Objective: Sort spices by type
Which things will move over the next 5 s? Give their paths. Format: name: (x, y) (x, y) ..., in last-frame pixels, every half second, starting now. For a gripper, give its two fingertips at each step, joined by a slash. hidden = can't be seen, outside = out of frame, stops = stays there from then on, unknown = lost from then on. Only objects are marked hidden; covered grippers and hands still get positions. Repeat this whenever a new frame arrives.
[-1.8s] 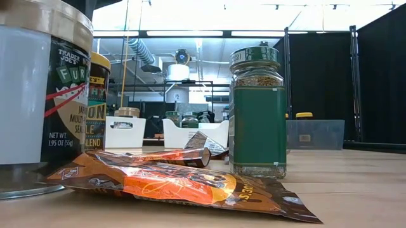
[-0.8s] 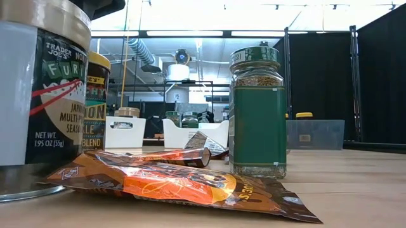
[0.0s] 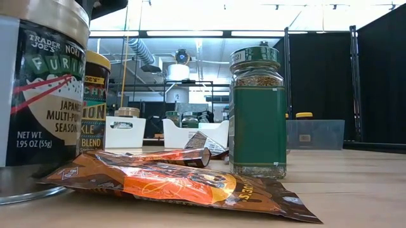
furikake jar with tan lid: (37, 95) (37, 52) (70, 24) (134, 9) (137, 35) (119, 75) (111, 100) (107, 120) (106, 126) stops
left gripper: (3, 19)/(69, 49) outside outside outside outside (120, 84)/(109, 82) (118, 95)/(107, 93) (115, 110)/(104, 108) (113, 112)/(100, 110) (115, 85)/(101, 83) (122, 29)/(123, 15)
right gripper: outside outside outside (239, 0)/(241, 4) (232, 3)/(236, 10) (224, 8)/(229, 19) (221, 12)/(227, 23) (220, 15)/(227, 25) (219, 15)/(227, 25) (218, 15)/(226, 25) (213, 17)/(215, 33)

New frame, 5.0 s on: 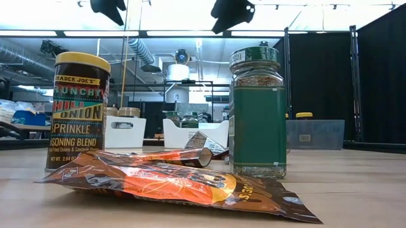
glass spice jar with green label: (257, 113) (257, 113) (257, 113) (258, 113) (257, 114) (225, 78) (208, 71) (218, 80) (213, 111) (208, 120) (204, 129)
left gripper: (122, 25)/(125, 10) (122, 22)/(128, 8) (123, 22)/(129, 8) (122, 22)/(128, 9) (121, 23)/(126, 9) (121, 23)/(126, 11) (121, 24)/(127, 15) (127, 20)/(134, 10) stops
right gripper: (213, 17)/(214, 34) (220, 32)/(225, 36) (228, 52)/(224, 61) (245, 65)/(229, 79) (250, 88)/(238, 92) (221, 62)/(217, 65) (204, 64)/(207, 66) (211, 77)/(219, 76) (210, 105)/(214, 104) (206, 106)/(212, 104) (201, 106)/(210, 103)

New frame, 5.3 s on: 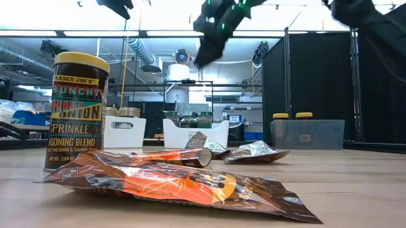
chili onion jar with yellow lid: (77, 112) (77, 112) (77, 112) (80, 113) (83, 113) (86, 115) (93, 111) (192, 71) (285, 67) (311, 93) (320, 114)
left gripper: (129, 19)/(133, 9) (129, 20)/(133, 11) (128, 20)/(132, 12) (128, 20)/(132, 12) (128, 20)/(132, 12) (128, 20)/(132, 12) (127, 21)/(131, 13) (124, 22)/(130, 16) (131, 18)/(138, 11) (137, 12)/(147, 6) (138, 11)/(149, 5)
right gripper: (196, 66)/(200, 68) (145, 8)/(150, 8) outside outside (65, 59)/(90, 68) (68, 85)/(98, 85) (77, 88)/(101, 85) (183, 54)/(194, 53) (277, 57)/(285, 56) (302, 84)/(314, 81) (309, 105)/(324, 102)

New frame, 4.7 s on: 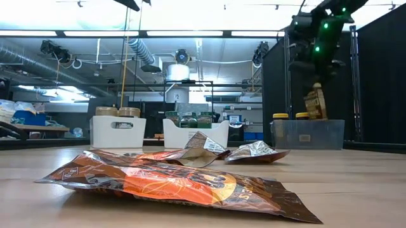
chili onion jar with yellow lid: (316, 104) (322, 121) (322, 128) stops
brown and orange seasoning packet: (256, 153) (256, 153) (256, 153) (256, 153) (256, 153) (256, 153) (256, 140) (256, 87) hidden hidden hidden
left gripper: (138, 11)/(150, 4) (137, 12)/(148, 5) (137, 12)/(147, 5) (137, 12)/(147, 6) (137, 12)/(147, 6) (136, 13)/(145, 7) (132, 17)/(140, 12) (133, 20)/(141, 15) (137, 30)/(145, 26) (140, 31)/(148, 27) (140, 30)/(148, 27)
right gripper: (306, 94)/(319, 91) (312, 112)/(328, 109) (309, 116)/(334, 114) (285, 88)/(306, 94) (249, 41)/(255, 60) (249, 119)/(255, 113) (259, 142)/(264, 140) (259, 85)/(265, 84) outside outside outside

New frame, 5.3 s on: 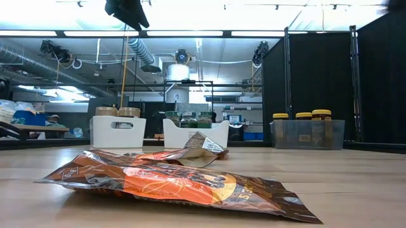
brown and orange seasoning packet: (205, 147) (205, 147) (205, 147) (235, 147) hidden hidden hidden hidden hidden hidden hidden
right gripper: outside (214, 85)/(220, 83) (193, 140)/(199, 138) (228, 157)/(226, 155) outside outside outside outside (300, 25)/(307, 20) (250, 56)/(262, 58) (188, 94)/(205, 105)

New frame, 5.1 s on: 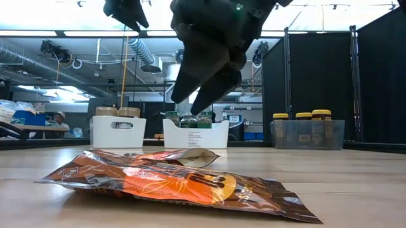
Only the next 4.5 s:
brown and orange seasoning packet: (174, 158) (179, 155) (184, 152) (301, 70) hidden hidden hidden hidden hidden hidden
brown and orange seasoning packet: (179, 185) (179, 185) (179, 185) (179, 185) (179, 185) (179, 185) (179, 185) (179, 185) (164, 176) (163, 171)
right gripper: (176, 102)/(194, 114) (184, 126)/(196, 131) (192, 149)/(198, 147) (303, 66)/(308, 63) outside outside outside (219, 68)/(226, 70) (172, 159)/(190, 145) (165, 187)/(181, 175)

